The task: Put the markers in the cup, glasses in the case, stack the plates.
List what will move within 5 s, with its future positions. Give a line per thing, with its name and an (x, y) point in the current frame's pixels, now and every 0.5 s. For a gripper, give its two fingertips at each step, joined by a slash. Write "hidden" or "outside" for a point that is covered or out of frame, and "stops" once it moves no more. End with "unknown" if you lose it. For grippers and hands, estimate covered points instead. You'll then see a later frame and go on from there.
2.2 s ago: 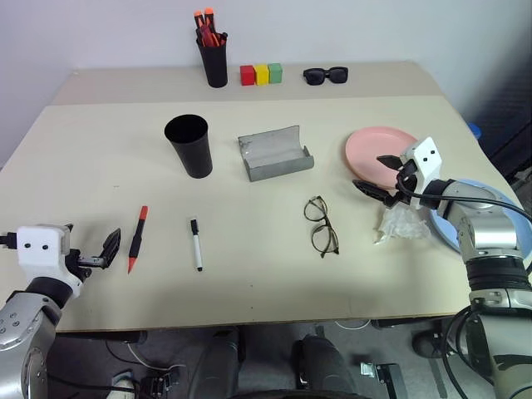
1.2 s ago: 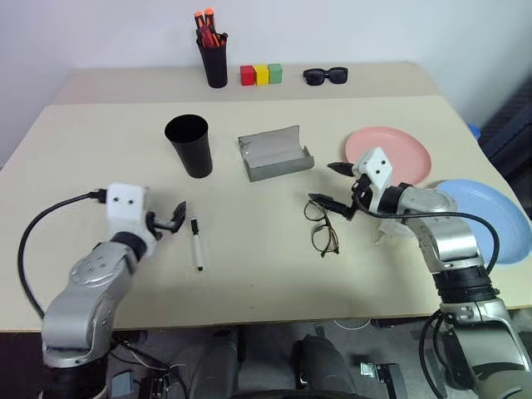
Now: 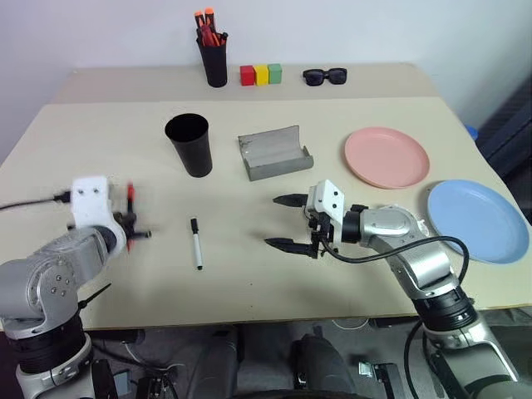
red and black marker: (130, 218) (114, 100) (161, 85) (186, 111) (199, 140) stops
white marker with black cap: (197, 244) (197, 244) (197, 244) (197, 244) (197, 244) (197, 243) (192, 239) (186, 240) (165, 202) (145, 126) (163, 89)
left gripper: (126, 218)/(133, 218) (113, 101)/(121, 99) (157, 83)/(165, 82) (169, 92)/(185, 91) (159, 108)/(190, 107) (172, 201)/(205, 203) (175, 218)/(207, 220) (167, 216)/(186, 217) (157, 187)/(163, 186) (139, 115)/(146, 114) (155, 75)/(162, 73)
right gripper: (264, 240)/(273, 200) (239, 164)/(265, 133) (225, 161)/(254, 133) (226, 162)/(256, 136) (237, 170)/(264, 142) (278, 203)/(293, 168) (275, 211)/(289, 174) (272, 218)/(284, 181) (261, 209)/(275, 173) (238, 185)/(259, 152) (211, 158)/(241, 135)

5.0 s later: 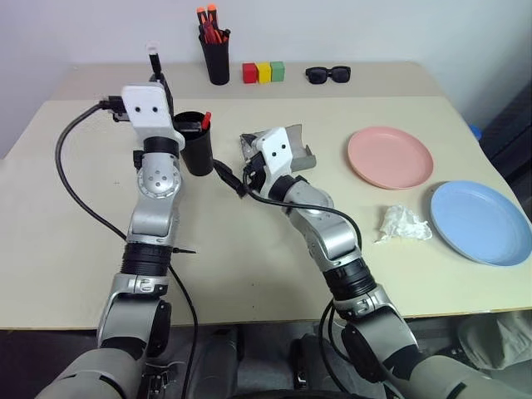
white marker with black cap: (163, 89) (175, 103) hidden (186, 145) stops
gray glasses case: (275, 154) (275, 154) (275, 154) (275, 154) (276, 156) (269, 172) (258, 203) (257, 218) stops
round-framed eyeglasses: hidden hidden hidden (322, 225) (322, 225) (322, 225) (322, 225) (322, 225) (323, 225) (325, 222) (314, 199)
left gripper: (155, 75)/(162, 73) (159, 87)/(179, 85) (192, 109)/(228, 113) (260, 154)/(286, 168) (270, 163)/(282, 172) (264, 184)/(269, 190) (248, 214)/(251, 225) (245, 220)/(248, 241) (239, 218)/(246, 243) (229, 227)/(241, 251) (197, 219)/(212, 239)
right gripper: (211, 158)/(241, 135) (213, 159)/(243, 134) (246, 168)/(273, 141) (301, 185)/(324, 151) (309, 197)/(332, 164) (317, 208)/(339, 175) (321, 214)/(342, 182) (321, 217)/(342, 192) (323, 218)/(339, 207) (325, 218)/(328, 216) (315, 196)/(318, 193)

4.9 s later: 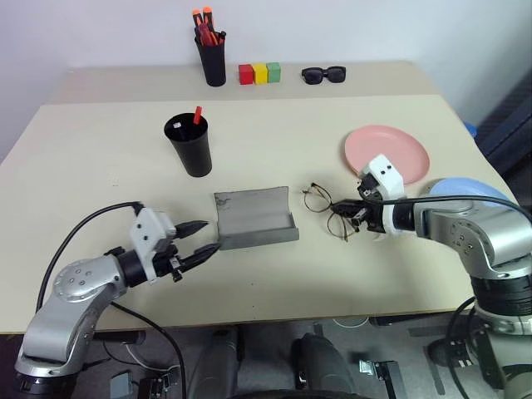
gray glasses case: (257, 218) (257, 218) (257, 218) (257, 218) (257, 218) (257, 221) (257, 239) stops
round-framed eyeglasses: (330, 212) (294, 208) (269, 220) (260, 224) (260, 224) (260, 224) hidden hidden hidden hidden hidden
pink plate: (388, 156) (388, 156) (388, 156) (388, 156) (388, 156) (388, 156) (388, 156) (390, 154) (393, 144) (442, 184) (482, 218)
left gripper: (209, 223)/(222, 244) (190, 220)/(207, 238) (182, 220)/(200, 237) (206, 188)/(211, 191) (242, 164)/(245, 166) (250, 189)/(253, 191) (251, 226)/(254, 229) (255, 218)/(258, 220) (260, 208)/(263, 210) (285, 215)/(287, 218) (304, 220)/(306, 223)
right gripper: (329, 208)/(332, 205) (292, 207)/(293, 196) (263, 221)/(263, 200) (262, 221)/(265, 194) (297, 226)/(305, 199) (308, 223)/(318, 198) (315, 202)/(327, 180) (338, 186)/(347, 173) (357, 175)/(360, 170) (406, 206)/(409, 201) (437, 229)/(446, 222)

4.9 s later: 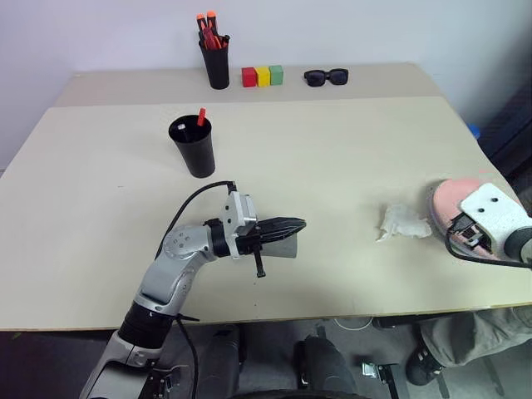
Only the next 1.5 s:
crumpled white tissue: (403, 224) (403, 224) (400, 223) (444, 198)
right gripper: (445, 230)/(448, 225) (407, 222)/(438, 208) (396, 235)/(413, 223) (445, 204)/(448, 199)

